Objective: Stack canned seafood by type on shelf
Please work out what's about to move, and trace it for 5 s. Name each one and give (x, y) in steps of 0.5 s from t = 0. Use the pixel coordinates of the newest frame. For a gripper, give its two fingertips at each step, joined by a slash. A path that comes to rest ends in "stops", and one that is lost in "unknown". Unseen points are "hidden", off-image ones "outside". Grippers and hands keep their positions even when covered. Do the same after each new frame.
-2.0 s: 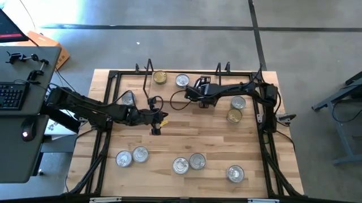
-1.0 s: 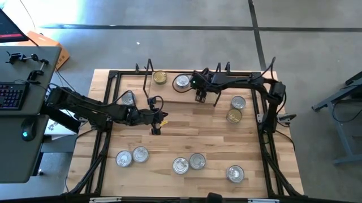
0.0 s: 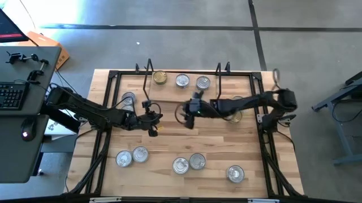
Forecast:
robot's left gripper: (162, 115)/(163, 115) (153, 105)/(153, 105) (150, 103)/(150, 103) (150, 104)/(151, 104) (151, 109)/(151, 109) (152, 108)/(152, 108) (153, 111)/(153, 111) (154, 111)/(154, 111) (155, 112)/(155, 112) (157, 113)/(158, 113) (160, 118)/(160, 118)
robot's right gripper: (181, 114)/(184, 107) (214, 115)/(216, 110) (217, 99)/(217, 98) (214, 96)/(215, 96) (207, 124)/(207, 124) (208, 126)/(208, 123) (237, 121)/(239, 119) (240, 126)/(241, 125) (235, 157)/(235, 157) (213, 161)/(213, 161) (201, 161)/(201, 161)

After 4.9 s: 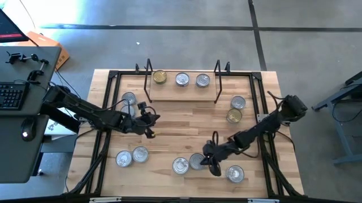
gold-lidded can: (234, 116) (234, 116) (234, 116) (234, 116) (234, 116) (234, 116) hidden hidden (182, 132) stops
silver can: (140, 154) (140, 154) (140, 154) (144, 152) (147, 150) stops
robot's left gripper: (160, 116)/(160, 116) (155, 122)/(155, 122) (143, 141)/(143, 141) (147, 148)/(147, 148) (156, 143)/(156, 143) (162, 128)/(162, 128) (163, 122)/(163, 122) (163, 123)/(163, 123) (168, 128)/(168, 128) (174, 130)/(174, 130) (174, 133)/(174, 133)
robot's right gripper: (201, 164)/(201, 164) (194, 127)/(194, 127) (194, 113)/(194, 113) (194, 114)/(194, 114) (195, 114)/(195, 114) (231, 115)/(231, 115) (233, 117)/(233, 117) (194, 125)/(194, 125) (186, 134)/(186, 134) (190, 134)/(190, 134) (185, 121)/(185, 121)

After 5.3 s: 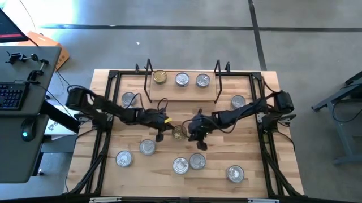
gold-lidded can: (179, 133) (173, 126) (171, 125) (170, 125) (170, 122) (170, 119) (169, 118) (169, 118) (171, 118) (171, 117) (168, 111)
robot's left gripper: (174, 129)/(174, 129) (170, 132)/(170, 132) (166, 129)/(166, 132) (168, 131)/(168, 133) (170, 129)/(170, 129) (171, 113)/(171, 113) (174, 119)/(174, 119) (170, 122)/(168, 127) (171, 123)/(170, 127) (169, 126)/(169, 126) (168, 120)/(168, 120)
robot's right gripper: (189, 140)/(189, 140) (184, 122)/(184, 122) (184, 123)/(184, 123) (183, 125)/(183, 125) stops

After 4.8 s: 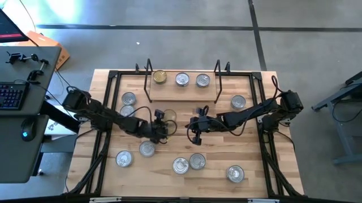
gold-lidded can: (169, 117) (166, 103) (165, 98) (164, 95) (163, 92) (161, 90) stops
silver can with blue label: (182, 80) (182, 80) (182, 80) (182, 80) (182, 80) (182, 80) (182, 80) (182, 80) hidden hidden (172, 82)
robot's left gripper: (168, 123)/(168, 123) (167, 108)/(167, 108) (165, 99)/(165, 99) (163, 93)/(164, 97) (170, 97)/(171, 99) (167, 93)/(167, 94) (164, 98)/(165, 99) (153, 115)/(153, 115) (149, 118)/(149, 119) stops
robot's right gripper: (185, 127)/(185, 127) (185, 127)/(185, 127) (185, 127)/(185, 127) (185, 127)/(185, 127) (185, 126)/(185, 126) (185, 126)/(185, 126) (187, 113)/(187, 113) (180, 86)/(180, 86) (181, 82)/(181, 82) (178, 87)/(178, 87) (181, 84)/(181, 84)

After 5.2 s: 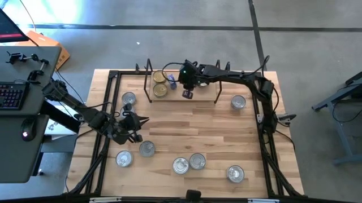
silver can with blue label: (172, 82) (172, 82) (171, 81) (171, 80) (171, 80) (170, 80) hidden hidden hidden (182, 80) (182, 80)
robot's right gripper: (184, 87)/(184, 85) (177, 91)/(180, 83) (169, 86)/(173, 78) (169, 85)/(173, 78) (169, 85)/(173, 78) (171, 84)/(173, 80) (183, 81)/(184, 77) (186, 86)/(187, 81) (182, 89)/(184, 82) (180, 84)/(182, 80) (182, 84)/(183, 81)

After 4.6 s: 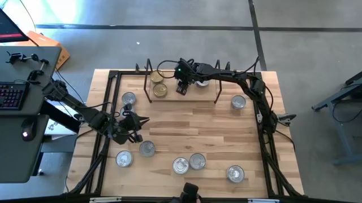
robot's left gripper: (149, 118)/(149, 119) (149, 118)/(149, 119) (149, 118)/(150, 119) (149, 118)/(149, 119) (146, 109)/(147, 109) (129, 98)/(130, 98) (132, 96)/(132, 96) (136, 87)/(136, 87) (140, 81)/(140, 81) (150, 77)/(150, 77) (152, 75)/(152, 75)
robot's right gripper: (180, 84)/(182, 80) (181, 83)/(183, 81) (179, 80)/(181, 78) (162, 77)/(163, 75) (168, 68)/(168, 68) (181, 93)/(181, 93) (193, 120)/(193, 120) (193, 119)/(193, 119) (194, 116)/(194, 116) stops

